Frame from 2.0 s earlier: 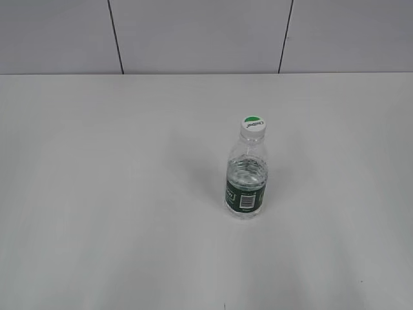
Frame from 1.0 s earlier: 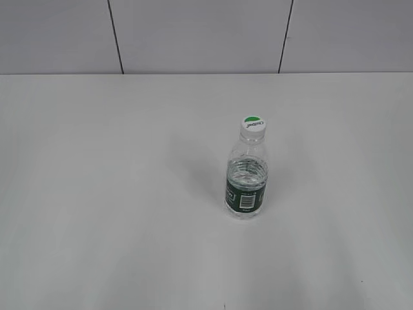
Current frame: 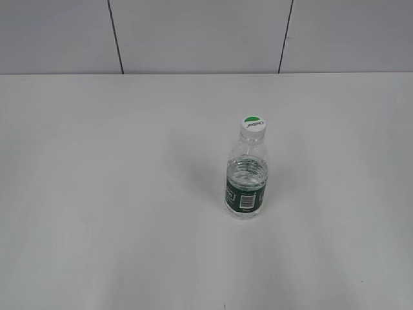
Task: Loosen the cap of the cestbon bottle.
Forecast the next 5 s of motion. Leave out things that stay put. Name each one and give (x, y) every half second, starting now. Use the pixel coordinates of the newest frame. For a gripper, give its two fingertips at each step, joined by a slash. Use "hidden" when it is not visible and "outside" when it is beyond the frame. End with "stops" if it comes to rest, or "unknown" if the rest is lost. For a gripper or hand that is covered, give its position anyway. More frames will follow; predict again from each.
robot's left gripper: outside outside outside outside/(27, 123) (76, 136)/(101, 146) (146, 154)/(156, 173) (182, 161)/(186, 190) (217, 162)/(221, 191) (240, 165)/(247, 193) (250, 171)/(258, 200) (251, 175)/(256, 196)

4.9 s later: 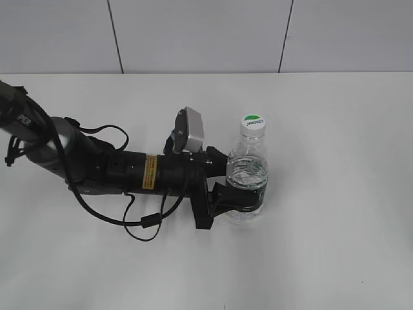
white and green bottle cap: (253, 125) (253, 125) (253, 125) (253, 125) (253, 125) (253, 125) (254, 125) (254, 124) (254, 121) (247, 105) (245, 88)
robot's right gripper: outside outside outside (390, 106)/outside (272, 111)/(304, 101) (237, 118)/(268, 106) (237, 132)/(262, 122) (244, 133)/(255, 121) (255, 134)/(242, 118) (249, 118)/(234, 102) (232, 94)/(240, 80)

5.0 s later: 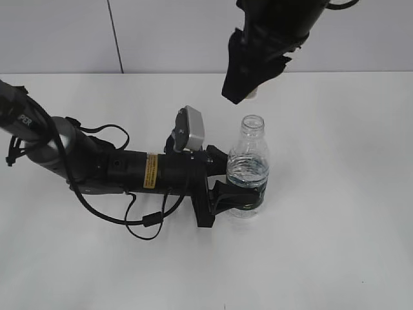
clear water bottle with green label: (248, 170) (248, 171) (248, 171) (246, 162) (242, 155) stops
white and green bottle cap: (245, 88) (273, 79) (352, 98) (357, 126) (342, 148) (325, 159) (321, 163) stops
robot's left gripper: (251, 173)/(257, 193) (252, 174)/(257, 194) (252, 174)/(257, 194) (251, 172)/(257, 193) (243, 152)/(252, 170) (244, 155)/(252, 174) (247, 159)/(254, 179) (246, 157)/(256, 184) (219, 162)/(225, 187) (180, 122)/(188, 148) (89, 71)/(115, 92)
robot's right gripper: (232, 94)/(240, 80) (254, 83)/(273, 76) (337, 103)/(356, 99) (354, 131)/(372, 127) (331, 151)/(347, 147) (315, 162)/(330, 159) (312, 162)/(331, 159) (307, 163)/(336, 158) (307, 160)/(336, 155) (308, 138)/(338, 132) (313, 92)/(345, 84)

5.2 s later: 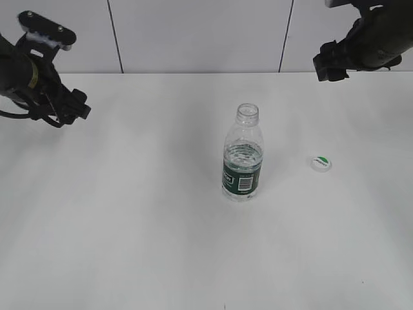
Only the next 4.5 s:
robot's left gripper: (42, 92)/(76, 107) (19, 125)/(55, 139) outside/(31, 146) outside outside outside outside outside stops
robot's right gripper: (324, 76)/(357, 66) (373, 95)/(410, 85) (398, 108)/outside outside outside outside outside stops

